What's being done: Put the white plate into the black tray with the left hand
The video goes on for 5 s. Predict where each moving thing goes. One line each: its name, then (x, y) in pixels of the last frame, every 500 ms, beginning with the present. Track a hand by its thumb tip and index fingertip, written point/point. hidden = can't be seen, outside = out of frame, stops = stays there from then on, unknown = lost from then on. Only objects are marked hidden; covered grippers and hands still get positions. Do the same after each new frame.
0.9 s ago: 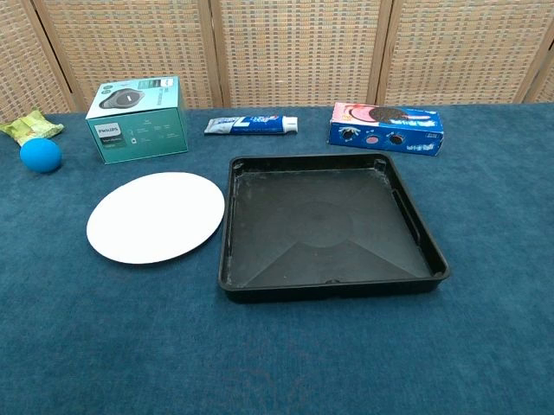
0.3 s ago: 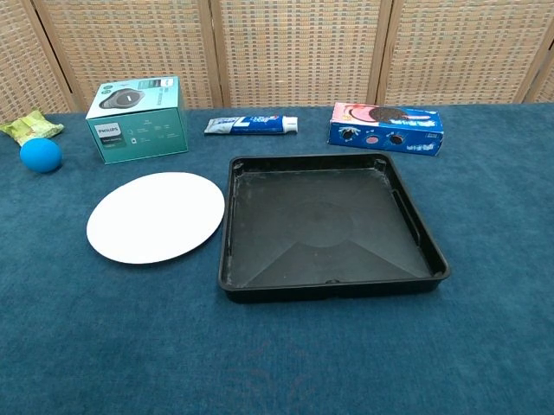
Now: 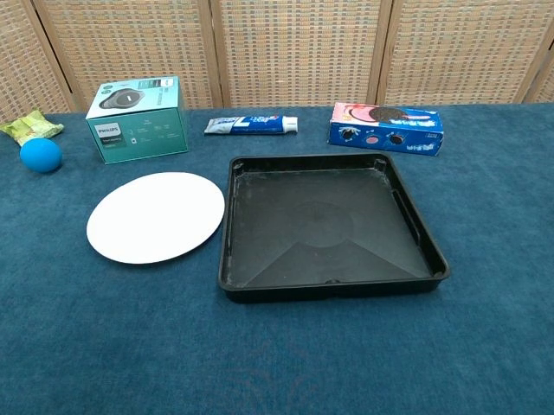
white round plate: (156, 217) (156, 217) (156, 217) (156, 217) (156, 217) (156, 217) (156, 217) (159, 213) (163, 203) (165, 181) (185, 139)
five-fingered robot hand: outside outside outside (42, 233)/(59, 195) (67, 249)/(87, 213) (86, 257)/(107, 223) (98, 258)/(117, 228) (108, 249)/(120, 232) (116, 224)/(123, 220) (123, 176)/(128, 172) (137, 120)/(143, 115)

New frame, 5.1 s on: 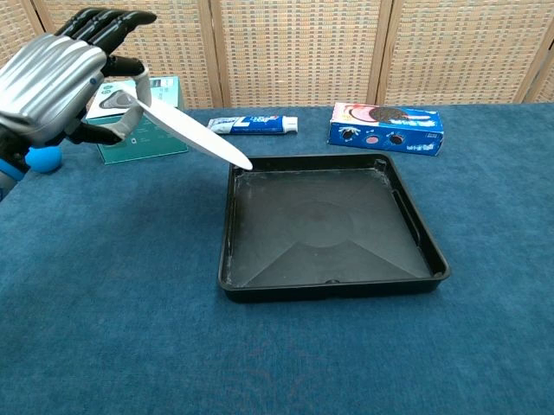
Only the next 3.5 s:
white round plate: (189, 131) (248, 134) (312, 159) (344, 176) (346, 195) (326, 210) stops
five-fingered robot hand: (139, 109)/(145, 104) (212, 107)/(218, 104) (282, 132)/(287, 129) (315, 153)/(321, 150) (302, 179)/(325, 144) (246, 194)/(300, 93) (164, 200)/(208, 88) (28, 248)/(74, 125)

